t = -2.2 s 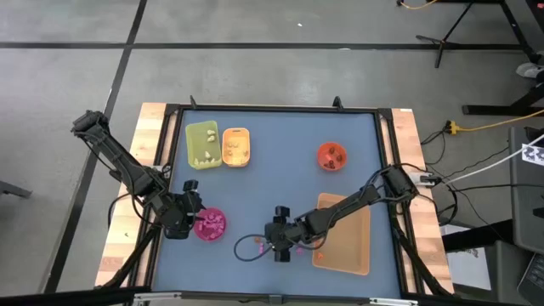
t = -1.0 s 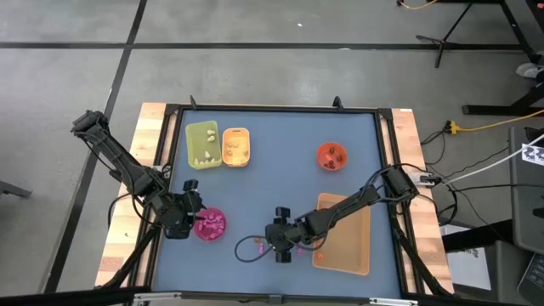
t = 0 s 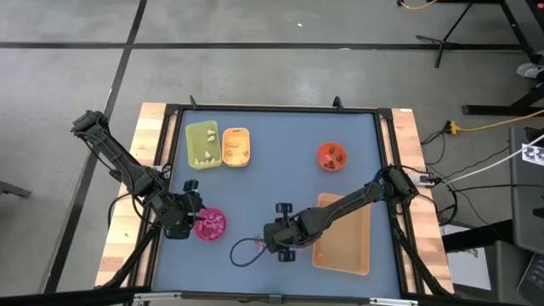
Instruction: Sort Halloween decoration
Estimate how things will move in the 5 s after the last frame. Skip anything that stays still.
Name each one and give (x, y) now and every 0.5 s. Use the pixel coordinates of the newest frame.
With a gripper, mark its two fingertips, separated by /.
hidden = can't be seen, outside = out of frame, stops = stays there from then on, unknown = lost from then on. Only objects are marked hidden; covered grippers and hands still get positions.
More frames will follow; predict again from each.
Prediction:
robot's left gripper: (207, 211)/(206, 220) (211, 215)/(209, 224) (211, 215)/(210, 224) (222, 214)/(220, 224) (245, 241)/(240, 251) (263, 252)/(257, 260) (268, 250)/(263, 258) (265, 249)/(259, 255) stops
robot's right gripper: (274, 235)/(274, 230) (290, 228)/(289, 222) (319, 231)/(319, 226) (329, 236)/(330, 230) (330, 236)/(330, 227) (328, 240)/(329, 225) (324, 243)/(325, 228) stops

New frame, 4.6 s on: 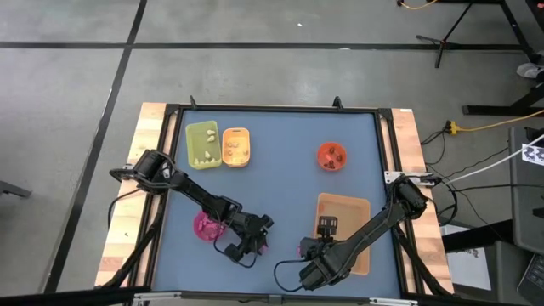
robot's left gripper: (267, 246)/(261, 252) (267, 246)/(262, 252) (266, 248)/(264, 250) (265, 249)/(264, 250) (254, 249)/(252, 251) (215, 228)/(214, 230) (208, 219)/(207, 224) (211, 219)/(208, 227) stops
robot's right gripper: (321, 246)/(322, 230) (321, 246)/(322, 230) (321, 246)/(322, 231) (322, 247)/(323, 231) (322, 246)/(323, 231) (323, 246)/(324, 231) (324, 249)/(325, 233) (286, 254)/(289, 237) (245, 241)/(250, 225) (250, 245)/(253, 230) (257, 245)/(259, 230)

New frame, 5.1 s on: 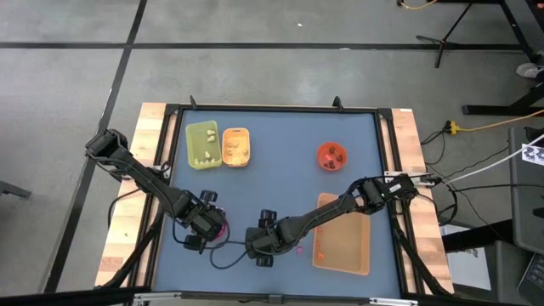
robot's left gripper: (213, 220)/(210, 228) (213, 220)/(210, 228) (213, 220)/(210, 228) (213, 220)/(210, 228) (213, 220)/(210, 228) (217, 223)/(214, 231) (241, 235)/(238, 244) (270, 246)/(266, 256) (289, 242)/(286, 251) (302, 254)/(299, 263) (306, 246)/(304, 255)
robot's right gripper: (257, 245)/(259, 230) (257, 244)/(258, 233) (256, 242)/(257, 236) (258, 244)/(258, 238) (272, 243)/(272, 237) (294, 239)/(295, 233) (317, 244)/(319, 238) (346, 237)/(348, 232) (348, 236)/(351, 230) stops

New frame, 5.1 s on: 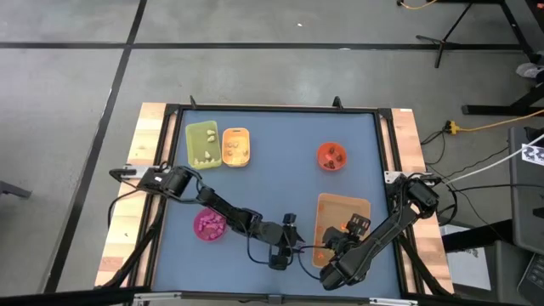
robot's left gripper: (306, 245)/(304, 253) (301, 249)/(299, 258) (298, 251)/(295, 259) (296, 249)/(294, 256) (294, 253)/(293, 255) (293, 254)/(293, 254) (282, 247)/(281, 248) (246, 234)/(246, 234) (212, 219)/(211, 220) (208, 216)/(206, 222) (207, 209)/(205, 216)
robot's right gripper: (346, 239)/(352, 226) (346, 239)/(352, 227) (344, 241)/(351, 228) (344, 241)/(351, 228) (344, 241)/(351, 228) (344, 241)/(351, 228) (344, 241)/(351, 228) (344, 241)/(351, 228) (343, 242)/(349, 230) (332, 243)/(339, 230) (309, 231)/(315, 216)

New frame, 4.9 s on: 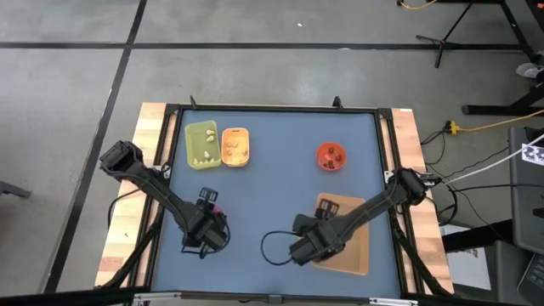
robot's left gripper: (206, 211)/(204, 217) (210, 208)/(209, 211) (215, 192)/(215, 192) (211, 179)/(211, 179) (214, 173)/(214, 173) (213, 168)/(213, 168) (214, 168)/(214, 168) (220, 170)/(220, 170) stops
robot's right gripper: (314, 233)/(320, 219) (301, 217)/(304, 201) (308, 198)/(312, 181) (319, 182)/(324, 165) (338, 175)/(343, 160) (345, 181)/(347, 167) (348, 182)/(348, 169) (345, 185)/(345, 173) (345, 186)/(345, 173) (345, 192)/(344, 178) (345, 191)/(344, 176)

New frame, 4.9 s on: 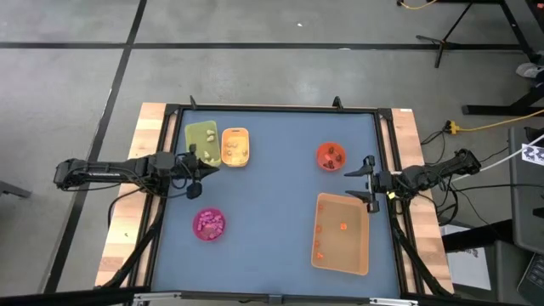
robot's right gripper: (345, 192)/(344, 177) (344, 183)/(345, 169) (344, 178)/(347, 164) (344, 177)/(347, 163) (344, 177)/(347, 163) (344, 175)/(346, 167) (345, 172)/(345, 171) (344, 173)/(344, 173) (344, 182)/(344, 182) (339, 169)/(339, 169) (339, 167)/(339, 167)

